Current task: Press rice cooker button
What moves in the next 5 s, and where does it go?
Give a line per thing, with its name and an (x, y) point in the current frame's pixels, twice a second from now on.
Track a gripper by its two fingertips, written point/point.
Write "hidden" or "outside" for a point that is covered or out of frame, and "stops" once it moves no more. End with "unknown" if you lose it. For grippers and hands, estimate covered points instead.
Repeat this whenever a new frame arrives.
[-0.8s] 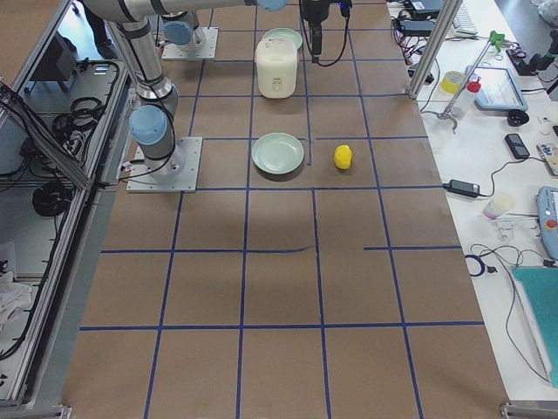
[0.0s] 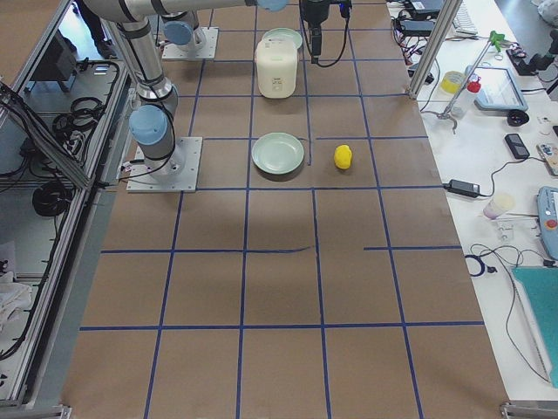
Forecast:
black robot gripper: (315, 63)/(315, 61) (312, 62)/(312, 60) (308, 61)/(308, 60) (299, 54)/(299, 52) (292, 50)/(292, 48) (286, 50)/(286, 48) (281, 49)/(281, 47) (280, 51)/(280, 50) (280, 54)/(280, 52) stops

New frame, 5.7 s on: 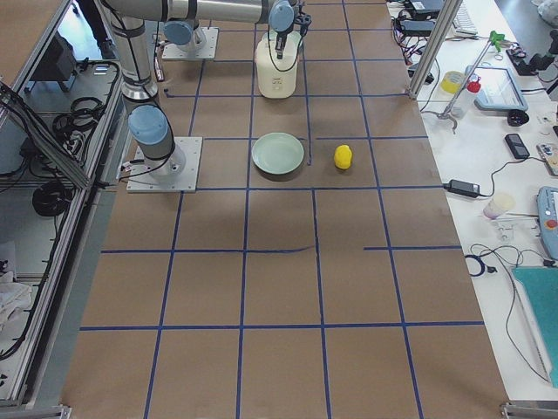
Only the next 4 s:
white rice cooker lid: (276, 50) (276, 50) (276, 46) (276, 37) (276, 23) stops
black robot gripper: (280, 59)/(280, 58) (279, 59)/(279, 58) (279, 53)/(279, 51) (288, 49)/(288, 47) (306, 49)/(306, 47) (315, 55)/(315, 53) (322, 60)/(322, 58) stops

